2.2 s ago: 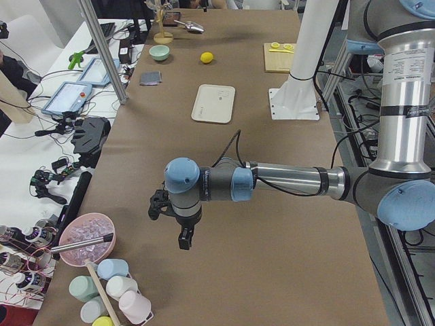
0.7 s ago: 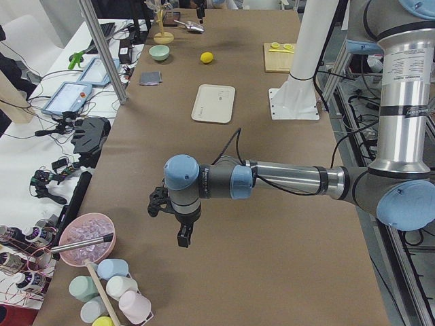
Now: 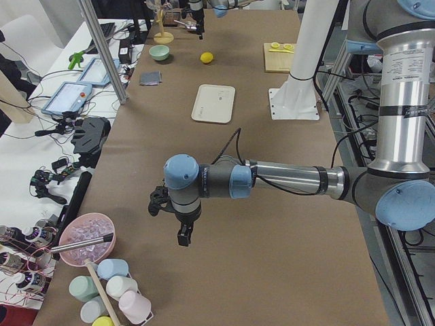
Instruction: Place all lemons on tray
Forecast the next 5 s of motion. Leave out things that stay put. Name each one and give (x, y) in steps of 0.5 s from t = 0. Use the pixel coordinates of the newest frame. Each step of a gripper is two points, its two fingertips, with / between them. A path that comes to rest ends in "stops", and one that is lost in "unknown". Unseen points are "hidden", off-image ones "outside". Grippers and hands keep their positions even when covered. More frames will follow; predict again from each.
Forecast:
yellow lemon: (207, 58) (207, 58) (207, 58) (207, 58) (207, 58) (207, 58) (207, 58) (207, 62) (208, 71) (211, 78) (213, 83)
green lime: hidden hidden (205, 177) (205, 177) (205, 177) (205, 177) (205, 177) (204, 175) (201, 170) (196, 147) (197, 128)
robot's left gripper: (188, 242)/(195, 217) (182, 222)/(187, 200) (180, 195)/(184, 176) (188, 185)/(191, 168) (197, 182)/(199, 166) (202, 183)/(203, 167) (204, 184)/(205, 168) (206, 186)/(207, 171) (204, 180)/(205, 171) (195, 157)/(196, 148) (195, 132)/(198, 124)
robot's right gripper: (202, 38)/(204, 32) (202, 47)/(203, 40) (203, 53)/(203, 46) (204, 57)/(203, 49) (206, 59)/(205, 52) (207, 60)/(206, 53) (208, 62)/(207, 56) (208, 64)/(206, 59) (209, 74)/(206, 69) (214, 82)/(210, 78) (217, 90)/(212, 85)

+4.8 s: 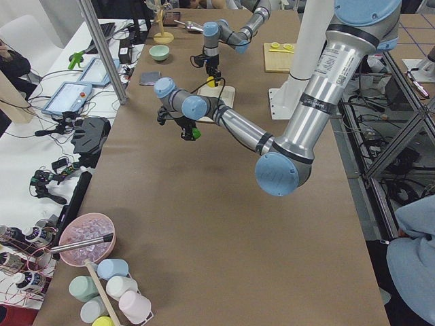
yellow lemon: (213, 81) (213, 86) (213, 90) hidden hidden hidden hidden (212, 92) stops
green lime: (194, 133) (200, 122) (207, 112) (210, 108) (213, 106) (215, 104) (214, 103) (214, 104) (214, 106) stops
robot's left gripper: (193, 143)/(195, 134) (198, 125)/(201, 117) (205, 118)/(208, 110) (213, 110)/(215, 102) (213, 110)/(216, 99) (210, 111)/(213, 98) (185, 118)/(189, 104) (165, 137)/(174, 125) (170, 176)/(174, 160) (183, 216)/(184, 195) (193, 234)/(192, 211)
robot's right gripper: (216, 86)/(211, 81) (217, 92)/(212, 87) (209, 83)/(203, 78) (200, 68)/(195, 64) (198, 53)/(193, 49) (199, 39)/(195, 35) (199, 26)/(198, 22) (206, 18)/(206, 13) (210, 10)/(210, 4) stops

